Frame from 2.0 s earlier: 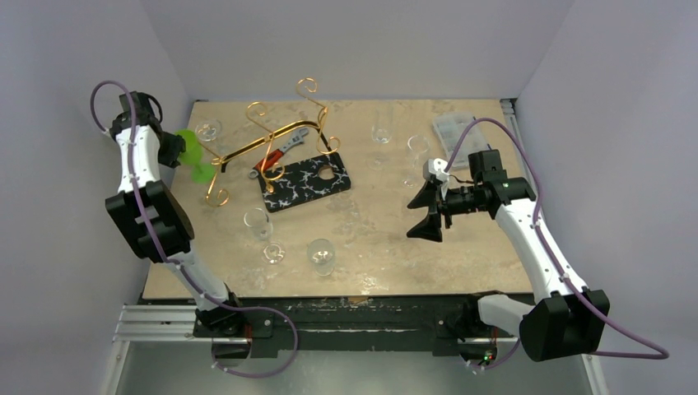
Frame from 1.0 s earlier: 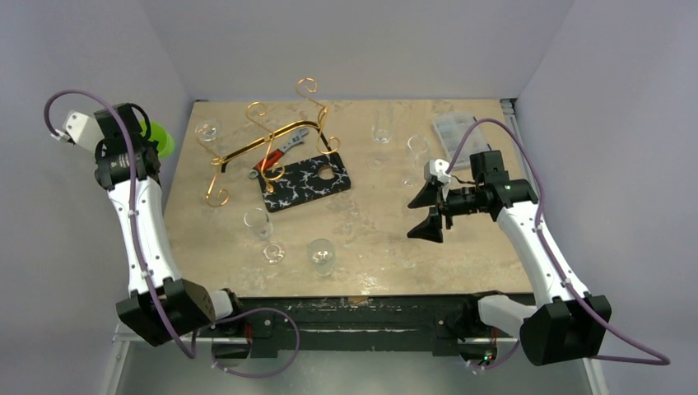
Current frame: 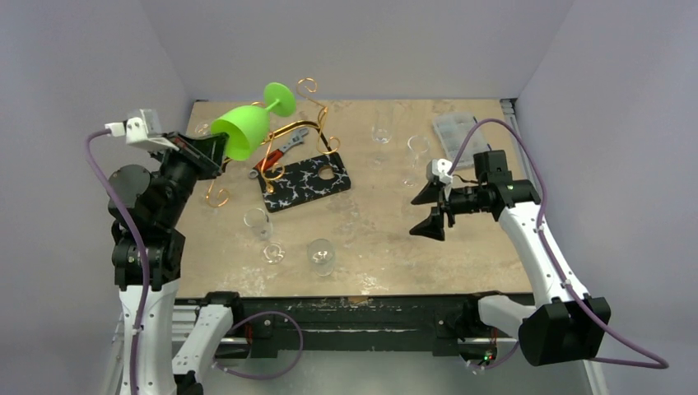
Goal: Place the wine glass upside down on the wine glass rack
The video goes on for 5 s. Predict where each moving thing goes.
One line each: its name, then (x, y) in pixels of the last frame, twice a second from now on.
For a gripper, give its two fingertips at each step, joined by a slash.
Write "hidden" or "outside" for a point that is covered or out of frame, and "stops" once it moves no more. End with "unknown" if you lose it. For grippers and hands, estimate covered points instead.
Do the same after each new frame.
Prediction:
green wine glass: (251, 123) (291, 146) (331, 168) (355, 183) (364, 188) (370, 189) (373, 190) (377, 190) (380, 191) (384, 192) (389, 194)
robot's left gripper: (225, 132)/(225, 132) (285, 156)/(285, 156) (311, 172)/(311, 172) (328, 181)/(328, 181) (338, 186)/(338, 186) (343, 186)/(343, 186) (347, 187)/(347, 187) (350, 187)/(350, 187) (354, 189)/(354, 189) (357, 189)/(357, 189) (364, 193)/(364, 193)
robot's right gripper: (409, 230)/(411, 205) (421, 221)/(426, 196) (425, 224)/(430, 197) (428, 227)/(433, 199) (427, 229)/(432, 201) (427, 229)/(432, 201) (427, 225)/(432, 198) (426, 222)/(431, 196) (425, 219)/(431, 193) (424, 216)/(431, 191) (418, 203)/(426, 183)

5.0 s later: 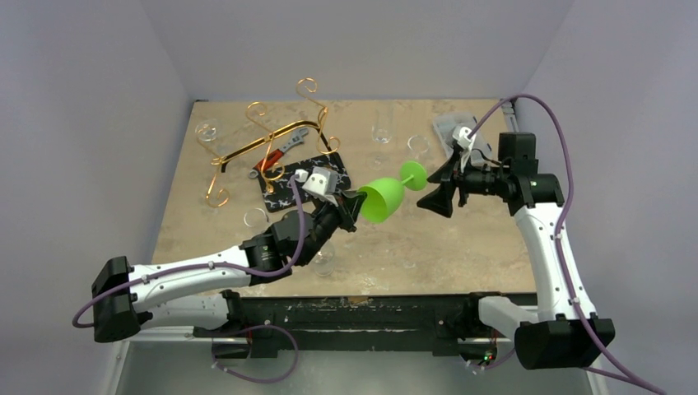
green wine glass: (389, 194) (391, 192) (392, 191) (402, 192) (422, 194) (429, 204) (436, 214) (441, 215) (436, 211) (430, 209) (427, 210)
robot's left gripper: (365, 192)/(365, 192) (365, 188)/(365, 188) (367, 190)/(367, 190) (337, 189)/(358, 195) (332, 193)/(353, 200) (342, 193)/(359, 198) (375, 197)/(386, 191) (393, 181)/(398, 166) (400, 184)/(405, 168) (412, 192)/(416, 182) (420, 190)/(421, 188)
robot's right gripper: (418, 202)/(426, 181) (422, 177)/(430, 170) (419, 172)/(419, 172) (429, 170)/(429, 170) (453, 162)/(453, 162) (456, 176)/(456, 176) (452, 176)/(452, 176) (448, 176)/(448, 176) (441, 186)/(441, 186) (433, 186)/(433, 186) (430, 192)/(430, 192)

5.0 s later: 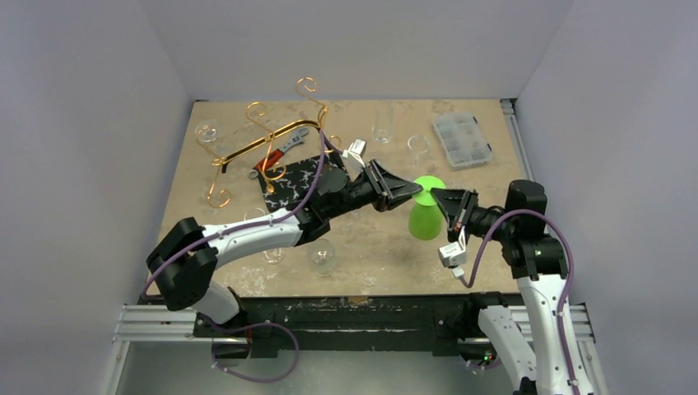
green wine glass: (426, 211) (420, 210) (397, 201) (377, 193) (366, 191) (352, 185) (343, 178) (321, 169) (305, 159) (289, 152) (271, 149)
robot's left gripper: (420, 190)/(421, 188) (414, 194)/(414, 194) (386, 195)/(386, 195) (367, 188)/(367, 188) (358, 190)/(358, 190) (346, 184)/(346, 184) (338, 180)/(338, 180) (315, 169)/(315, 169) (303, 162)/(303, 162) (288, 156)/(288, 156) (275, 156)/(275, 156)
robot's right gripper: (429, 192)/(429, 192) (428, 213)/(426, 199) (434, 220)/(437, 192) (426, 213)/(439, 183) (419, 209)/(430, 188) stops

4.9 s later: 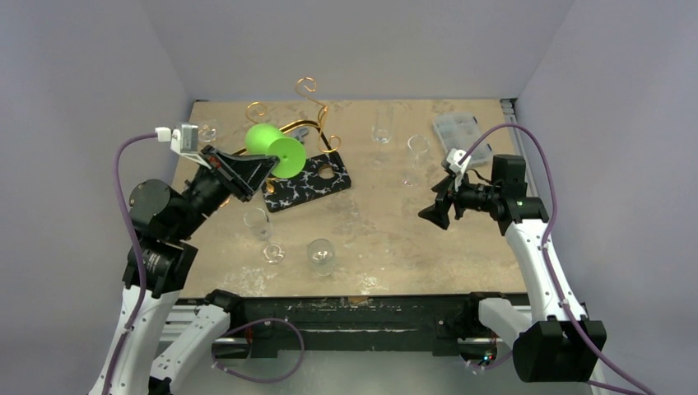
green wine glass: (273, 148) (259, 150) (238, 155) (210, 163) (196, 181) (182, 209) (201, 214) (221, 218) (231, 214) (236, 205) (236, 197)
robot's left gripper: (277, 155)/(277, 155) (268, 157)/(268, 157) (254, 159)/(254, 159) (228, 165)/(228, 165) (214, 176)/(214, 176) (197, 205)/(197, 205) (213, 210)/(213, 210) (221, 207)/(221, 207) (226, 199)/(226, 199) (232, 191)/(232, 191) (232, 182)/(232, 182)

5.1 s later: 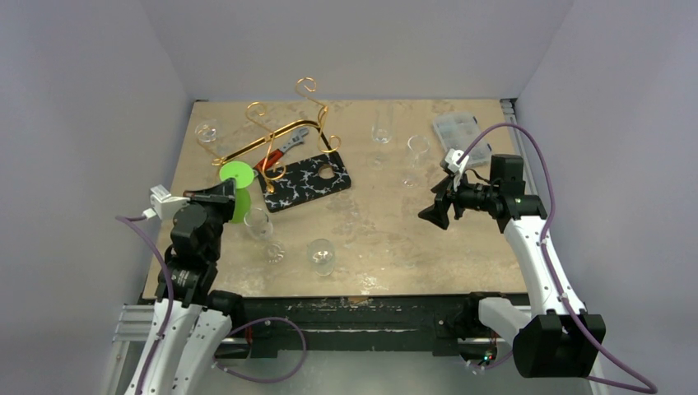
green wine glass: (236, 194) (229, 189) (224, 188) (222, 191) (219, 196) (219, 202) (220, 208) (220, 213) (220, 217) (225, 215) (228, 215)
robot's left gripper: (231, 179)/(231, 179) (220, 175)/(220, 175) (216, 173)/(216, 173) (214, 174)/(214, 174) (210, 181)/(210, 181) (209, 187)/(209, 187) (211, 192)/(211, 192) (211, 196)/(211, 196) (212, 199)/(212, 199) (216, 196)/(216, 196) (218, 192)/(218, 192)

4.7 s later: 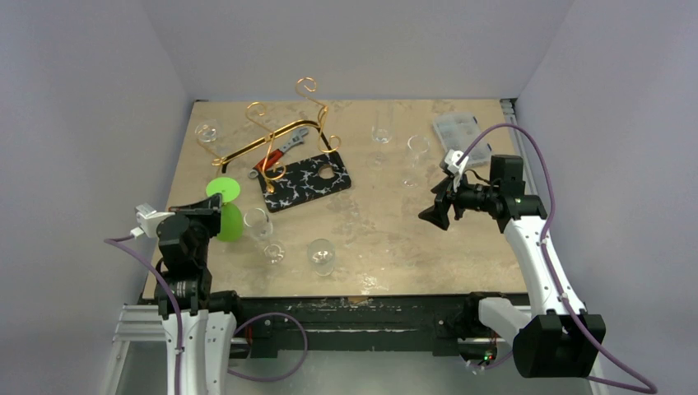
robot's left gripper: (218, 195)/(218, 195) (219, 193)/(220, 191) (219, 197)/(219, 185) (221, 197)/(221, 177) (227, 197)/(226, 176) (233, 201)/(232, 179) (236, 209)/(235, 184) (234, 224)/(234, 195) (233, 222)/(237, 194) (236, 199)/(249, 183) (253, 185)/(272, 181)

